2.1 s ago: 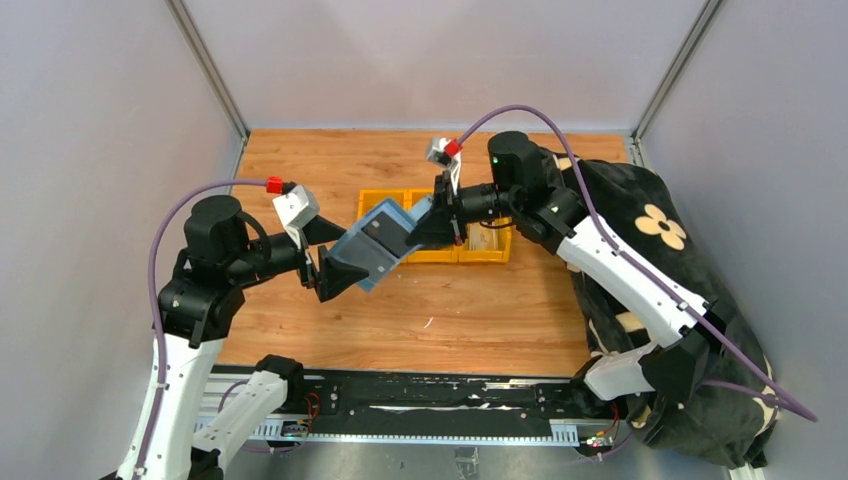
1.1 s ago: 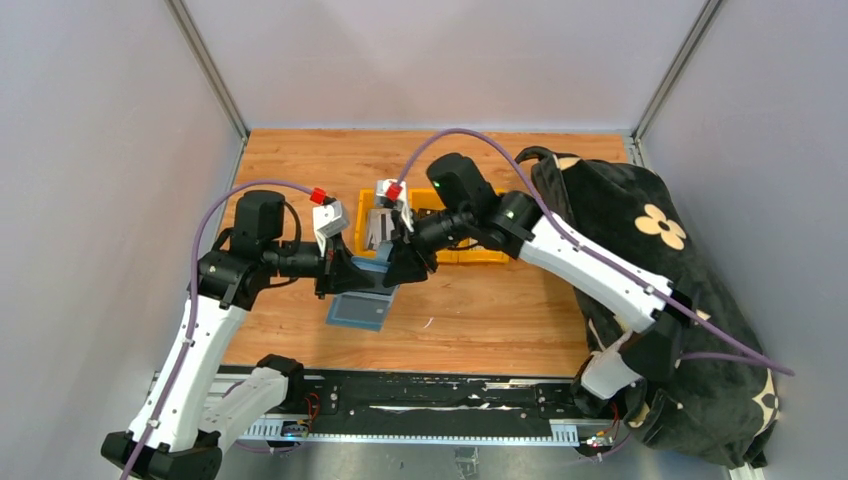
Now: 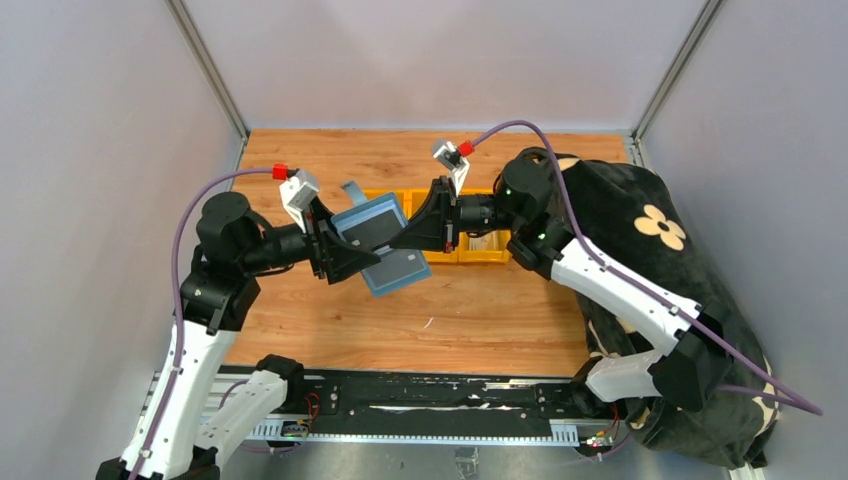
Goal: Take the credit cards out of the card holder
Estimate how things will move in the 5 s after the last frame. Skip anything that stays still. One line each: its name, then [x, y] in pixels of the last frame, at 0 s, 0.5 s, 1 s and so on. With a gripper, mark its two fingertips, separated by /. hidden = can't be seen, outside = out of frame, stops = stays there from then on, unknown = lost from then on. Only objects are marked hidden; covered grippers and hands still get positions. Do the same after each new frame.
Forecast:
blue card holder: [382, 245] [401, 272] [396, 287] [396, 288] [395, 274] [394, 275] [393, 277] [389, 252] [388, 250] [390, 254] [393, 260]
black credit card: [372, 228] [385, 261] [376, 278] [376, 280] [378, 270] [379, 274] [380, 278] [378, 253] [379, 252] [378, 256] [383, 263]
robot's left gripper: [371, 234]/[381, 254] [376, 263]/[380, 286] [379, 277]/[379, 288] [377, 287]/[377, 289] [377, 269]/[377, 271] [380, 279]/[381, 286] [378, 281]/[379, 282] [378, 255]/[379, 256] [381, 257]/[382, 258] [381, 257]/[382, 261] [384, 268]/[384, 269]
robot's right gripper: [389, 242]/[389, 242] [403, 274]/[403, 274] [391, 283]/[391, 283] [390, 285]/[390, 271] [409, 270]/[409, 269] [411, 273]/[411, 273] [420, 251]/[424, 235] [397, 263]/[400, 244] [389, 268]/[390, 253] [380, 259]/[380, 259] [387, 264]/[387, 262]

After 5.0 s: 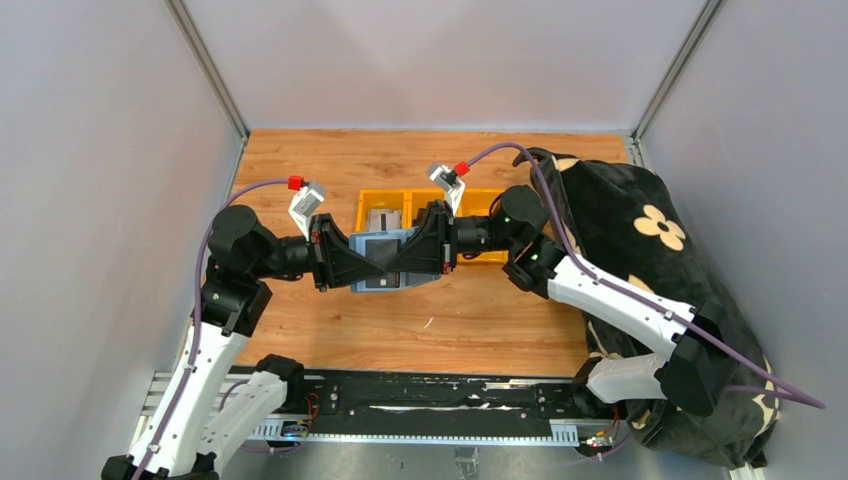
blue card holder: [394, 260] [392, 261] [395, 260] [392, 260] [381, 264] [386, 284] [384, 287] [381, 296] [374, 311] [366, 318] [359, 325]
black credit card: [383, 263] [380, 264] [395, 265] [412, 256] [431, 223] [428, 222] [428, 225] stops
robot's left gripper: [384, 268]/[384, 269] [384, 268]/[384, 270] [384, 268]/[384, 270] [379, 259]/[379, 260] [372, 274]/[372, 275] [365, 289]/[365, 291] [363, 289]/[363, 290] [362, 292]/[362, 293] [352, 293]/[352, 294] [347, 277]/[347, 291] [359, 308]/[360, 335]
robot's right gripper: [387, 264]/[387, 262] [389, 262]/[389, 262] [402, 266]/[402, 266] [425, 254]/[425, 254] [438, 219]/[438, 219] [429, 214]/[429, 214] [429, 214]/[430, 214] [426, 202]/[441, 200] [433, 201]/[451, 198] [465, 198]/[488, 194] [490, 210]/[520, 207]

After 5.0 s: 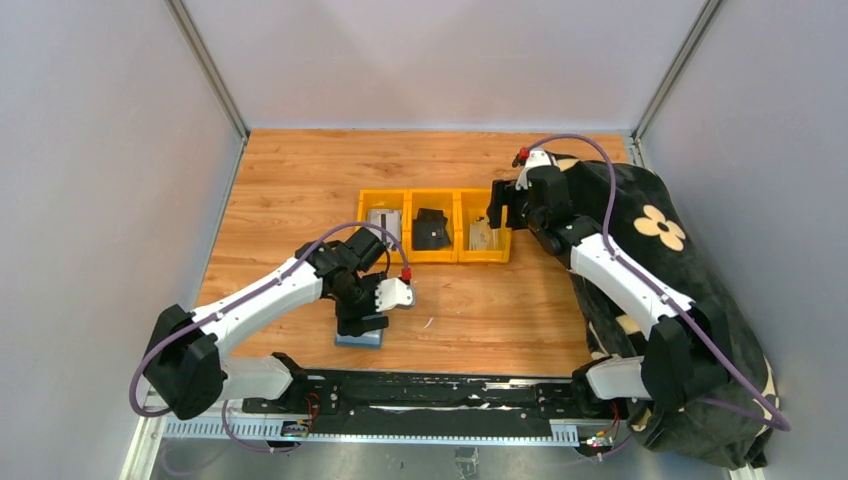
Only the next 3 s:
robot's left gripper: [359, 307]/[360, 335] [329, 244]/[348, 276] [293, 221]/[327, 230] [292, 204]/[326, 208] [295, 230]/[329, 232] [300, 240]/[335, 244] [293, 227]/[330, 229]
robot's right gripper: [489, 209]/[519, 206] [515, 221]/[547, 221] [544, 208]/[576, 213] [559, 206]/[591, 207] [564, 217]/[598, 220] [559, 243]/[593, 245] [559, 232]/[596, 235]

